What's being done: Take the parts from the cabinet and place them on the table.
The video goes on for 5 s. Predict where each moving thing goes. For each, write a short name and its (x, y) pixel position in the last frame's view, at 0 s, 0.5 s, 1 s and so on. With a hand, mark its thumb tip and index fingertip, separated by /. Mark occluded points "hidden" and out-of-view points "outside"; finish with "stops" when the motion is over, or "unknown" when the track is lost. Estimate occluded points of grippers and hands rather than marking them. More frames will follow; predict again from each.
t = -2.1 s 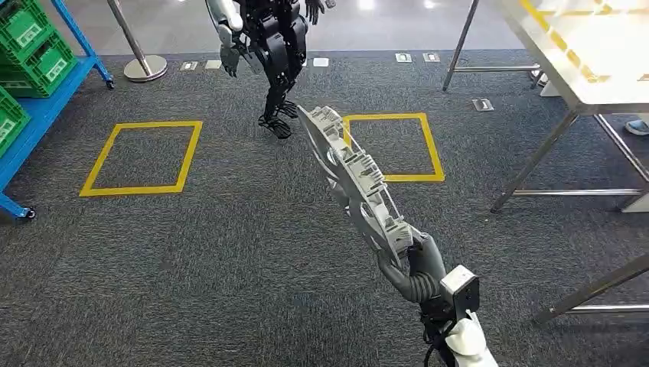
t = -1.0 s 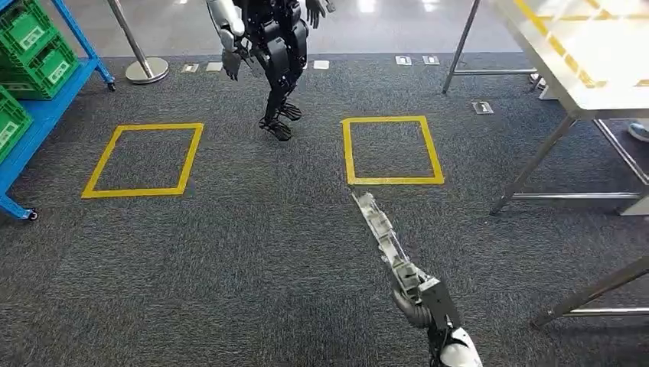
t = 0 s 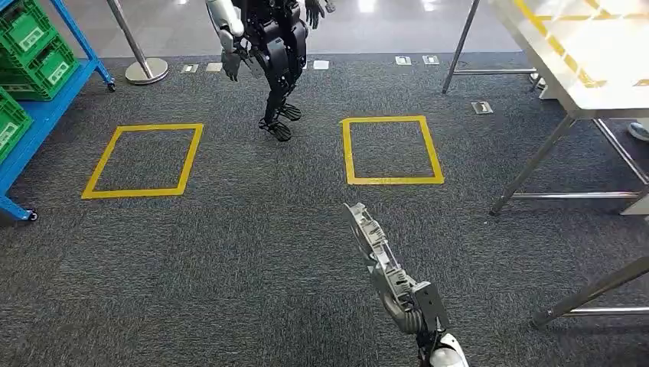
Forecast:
silver plastic hubcap: (381, 256) (381, 252) (380, 252) (381, 249) (384, 240) (387, 231) (390, 221) (389, 218) (368, 222) (360, 219) (357, 214)
five-fingered robot hand: (376, 277)/(396, 270) (376, 274)/(396, 266) (375, 273)/(396, 264) (377, 270)/(399, 260) (382, 266)/(404, 255) (387, 262)/(409, 250) (391, 256)/(414, 244) (391, 254)/(414, 241) (380, 267)/(398, 250) (376, 267)/(393, 250) (376, 263)/(392, 245)

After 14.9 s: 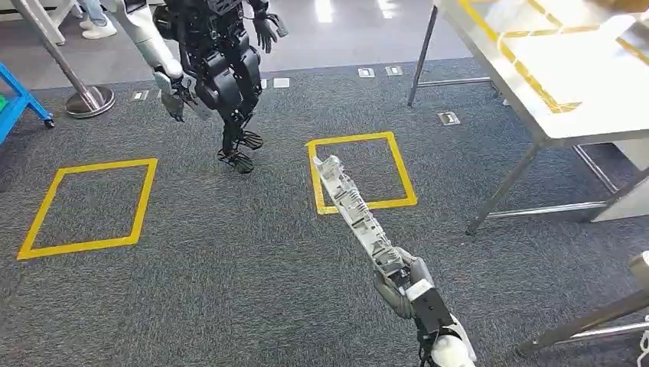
five-fingered robot hand: (375, 271)/(392, 250) (378, 272)/(394, 250) (378, 272)/(394, 251) (377, 273)/(393, 251) (375, 270)/(390, 249) (377, 268)/(393, 248) (377, 269)/(393, 249) (378, 270)/(395, 249) (381, 269)/(398, 249) (383, 269)/(402, 248) (385, 268)/(406, 247)

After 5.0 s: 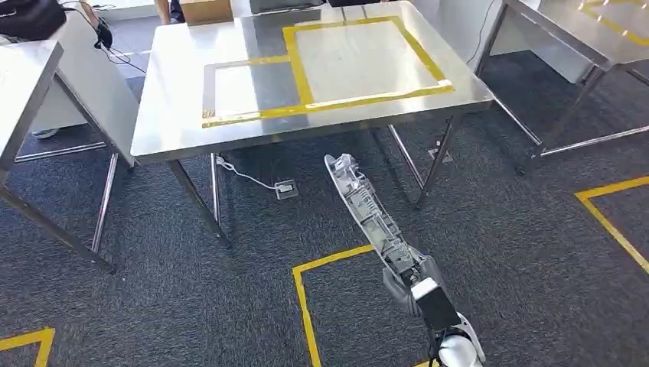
silver plastic hubcap: (371, 216) (411, 202) (467, 164) (532, 96) (574, 59) (548, 72) (518, 96) (501, 113) (499, 122) (495, 125) (488, 125)
five-fingered robot hand: (385, 268)/(406, 247) (416, 248)/(432, 228) (458, 197)/(460, 180) (500, 128)/(496, 117) (541, 101)/(534, 84) (519, 120)/(507, 110) (493, 140)/(481, 132) (480, 154)/(468, 146) (480, 161)/(468, 153) (477, 163)/(464, 156) (471, 162)/(457, 156)

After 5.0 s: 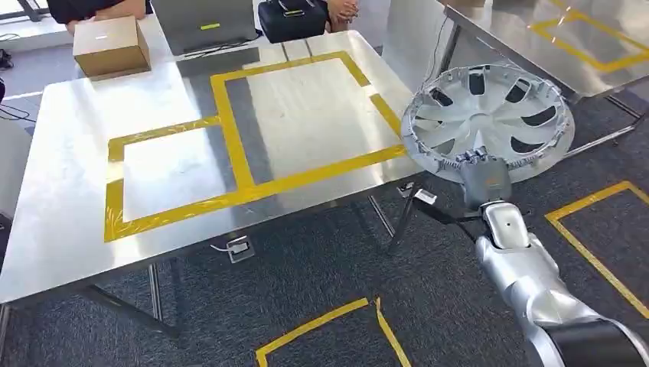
silver plastic hubcap: (488, 125) (416, 132) (344, 139) (308, 147) (322, 150) (346, 161) (344, 169) (340, 168) (335, 168) (329, 171) (329, 171)
five-fingered robot hand: (471, 162)/(457, 156) (411, 175)/(400, 168) (352, 187)/(342, 179) (323, 194)/(314, 186) (332, 196)/(322, 188) (348, 208)/(342, 196) (341, 214)/(329, 184) (336, 214)/(322, 173) (327, 212)/(321, 159) (319, 217)/(346, 147) (343, 231)/(432, 157)

